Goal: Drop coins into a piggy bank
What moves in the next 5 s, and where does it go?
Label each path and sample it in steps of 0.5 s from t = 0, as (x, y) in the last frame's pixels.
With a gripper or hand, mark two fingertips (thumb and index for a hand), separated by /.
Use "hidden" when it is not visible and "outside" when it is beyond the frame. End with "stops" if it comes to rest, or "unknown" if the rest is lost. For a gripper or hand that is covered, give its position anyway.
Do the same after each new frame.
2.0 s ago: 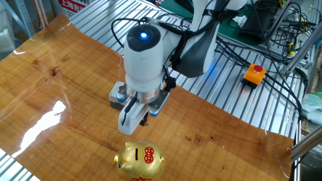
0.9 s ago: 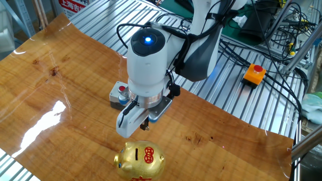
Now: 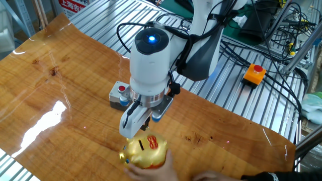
golden piggy bank: (145, 151) (149, 143) (150, 141) (150, 141) (150, 141) (151, 141) (151, 140) (152, 139) stops
small metal coin: (146, 128) (146, 129) (148, 135) (149, 134) (149, 134) hidden hidden hidden hidden hidden hidden
human hand on the left: (169, 150)/(129, 165) (172, 140)/(140, 159) (173, 137)/(143, 157) (173, 137)/(143, 157) (173, 137)/(143, 157) (173, 137)/(144, 156) (173, 137)/(144, 156) (174, 138)/(145, 155) (174, 138)/(145, 154) stops
gripper: (144, 128)/(144, 128) (144, 129)/(144, 130) (145, 134)/(145, 134) (145, 134)/(145, 134) (146, 133)/(146, 133) (146, 135)/(146, 135) (146, 135)/(146, 135) (146, 135)/(146, 135) (146, 135)/(146, 135) (146, 135)/(146, 135) (151, 126)/(138, 145)

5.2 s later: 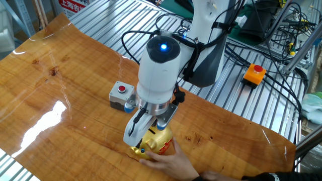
gripper: (151, 127)/(138, 146) (151, 128)/(137, 149) (150, 126)/(140, 148) (148, 123)/(144, 148) (147, 123)/(147, 147) (147, 123)/(147, 147) (147, 123)/(147, 147) (149, 132)/(149, 132) stops

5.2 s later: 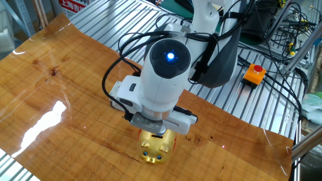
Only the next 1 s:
gripper: (147, 128)/(147, 128) (146, 127)/(146, 127) (138, 123)/(138, 123)

